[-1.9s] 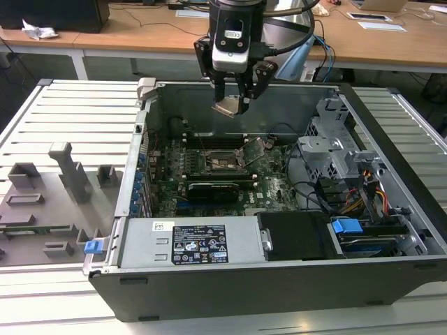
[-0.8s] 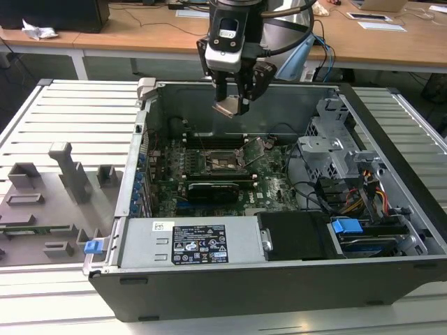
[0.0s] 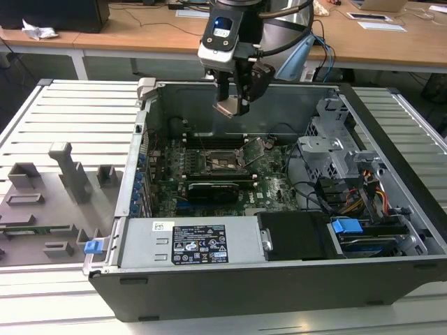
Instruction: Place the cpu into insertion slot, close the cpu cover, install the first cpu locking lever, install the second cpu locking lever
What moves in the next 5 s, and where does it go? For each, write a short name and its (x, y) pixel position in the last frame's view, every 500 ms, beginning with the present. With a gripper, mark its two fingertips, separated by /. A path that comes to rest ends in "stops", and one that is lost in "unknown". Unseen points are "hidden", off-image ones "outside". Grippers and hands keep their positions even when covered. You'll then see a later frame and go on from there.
silver cpu chip: (231, 107) (231, 107) (232, 107) (232, 108) (232, 108) (233, 108) (233, 109) (234, 110) (234, 111) (234, 114) (235, 117)
gripper: (241, 115)/(224, 103) (241, 115)/(225, 103) (241, 116)/(227, 103) (240, 117)/(228, 103) (240, 117)/(229, 104) (240, 118)/(230, 104) (239, 119)/(231, 104) (238, 120)/(232, 105) (238, 121)/(233, 106) (237, 124)/(233, 109) (238, 127)/(234, 112)

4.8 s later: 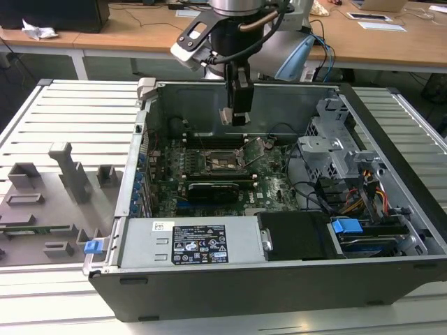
silver cpu chip: (235, 116) (235, 119) (235, 122) (234, 123) (234, 125) (234, 126) (234, 129) (233, 132) (233, 135) (232, 137) (232, 139)
gripper: (238, 125)/(234, 111) (238, 129)/(234, 115) (238, 132)/(234, 117) (237, 134)/(234, 119) (237, 135)/(234, 120) (237, 137)/(233, 122) (236, 139)/(233, 124) (235, 142)/(233, 127) (235, 145)/(233, 130) (235, 147)/(232, 133) (234, 149)/(232, 134)

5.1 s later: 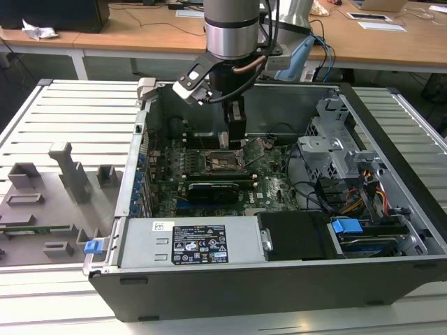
silver cpu chip: (232, 140) (232, 140) (231, 143) (230, 145) (230, 147) (229, 149) (228, 151) (228, 153) (227, 155) (226, 156) (225, 158)
gripper: (234, 149)/(232, 135) (234, 150)/(231, 135) (233, 153)/(230, 138) (232, 155)/(229, 141) (232, 156)/(229, 142) (231, 159)/(229, 145) (230, 161)/(228, 147) (229, 162)/(227, 148) (228, 164)/(226, 150) stops

